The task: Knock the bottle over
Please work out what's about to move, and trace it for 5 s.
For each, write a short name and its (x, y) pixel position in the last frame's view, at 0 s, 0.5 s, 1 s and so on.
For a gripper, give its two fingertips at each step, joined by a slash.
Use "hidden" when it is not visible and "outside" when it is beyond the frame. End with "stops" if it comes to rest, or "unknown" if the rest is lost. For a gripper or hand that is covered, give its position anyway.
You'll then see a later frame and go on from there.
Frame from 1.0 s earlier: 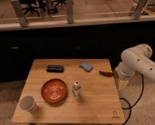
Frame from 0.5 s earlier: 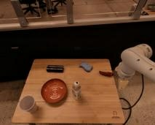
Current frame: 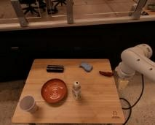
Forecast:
robot's right gripper: (119, 90)/(115, 73) (119, 90)/(115, 73) (119, 90)/(115, 73) (119, 90)/(115, 73) (119, 90)/(115, 73) (114, 91)/(108, 73) (110, 92)/(104, 74) (107, 93)/(100, 75) (103, 93)/(96, 76) (99, 89)/(95, 79) (95, 85)/(94, 84)

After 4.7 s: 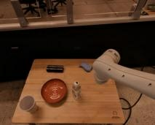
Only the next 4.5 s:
small white bottle: (77, 91) (77, 91) (77, 91) (77, 91) (77, 91) (75, 91) (74, 90) (72, 90) (72, 90) (73, 89)
robot's right gripper: (97, 87)/(95, 81) (94, 85)/(94, 84) (91, 87)/(90, 86) (86, 88)/(86, 87) (82, 88)/(82, 87) (80, 87)/(80, 86) (79, 87)/(78, 86) (76, 86)/(76, 85) (75, 85)/(74, 85) (73, 84)/(73, 84)

